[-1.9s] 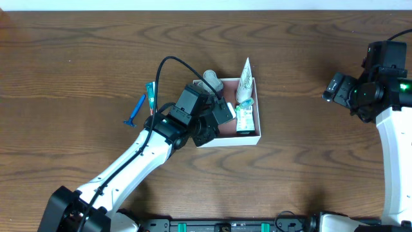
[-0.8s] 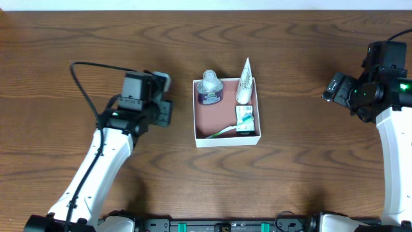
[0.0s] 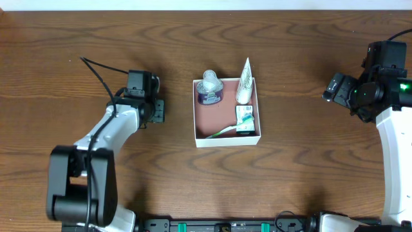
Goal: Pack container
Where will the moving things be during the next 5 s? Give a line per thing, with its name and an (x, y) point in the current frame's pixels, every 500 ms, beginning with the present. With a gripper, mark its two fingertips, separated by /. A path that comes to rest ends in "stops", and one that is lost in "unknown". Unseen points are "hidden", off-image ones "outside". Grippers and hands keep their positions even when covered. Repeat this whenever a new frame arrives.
small teal toothpaste tube: hidden (153, 103) (154, 103) (154, 102) (162, 99) (187, 102) (202, 111) (202, 121) stops
left gripper: (143, 106)/(160, 108) (147, 106)/(160, 106) (151, 106)/(158, 106) (151, 105)/(158, 106) (158, 105)/(165, 106) (183, 111)/(190, 111) (197, 114)/(207, 113) (193, 111)/(208, 111) (140, 109)/(160, 109) (130, 110)/(144, 111) (132, 112)/(142, 113)

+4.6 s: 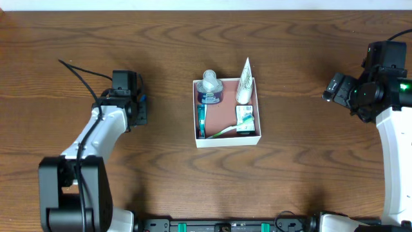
blue disposable razor: (135, 111) (136, 113) (137, 114) (150, 114) (184, 111) (217, 108) (219, 116) (214, 124) stops
left gripper: (130, 110)/(143, 111) (132, 112)/(142, 113) (134, 114)/(141, 115) (148, 115)/(153, 116) (182, 114)/(186, 116) (215, 114)/(219, 115) (217, 112)/(229, 114) (202, 116)/(225, 117) (153, 139)/(188, 141) (128, 134)/(168, 137) (109, 122)/(153, 126)

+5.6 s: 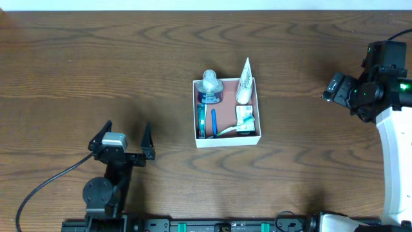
left gripper: (109, 121)/(149, 122) (113, 125)/(150, 127) stops
right gripper: (328, 94)/(358, 107) (328, 94)/(358, 107) (328, 94)/(358, 107) (328, 94)/(358, 107) (340, 68)/(376, 81) (329, 87)/(367, 94) (307, 118)/(341, 119) (301, 126)/(335, 126) (299, 129)/(336, 127) stops

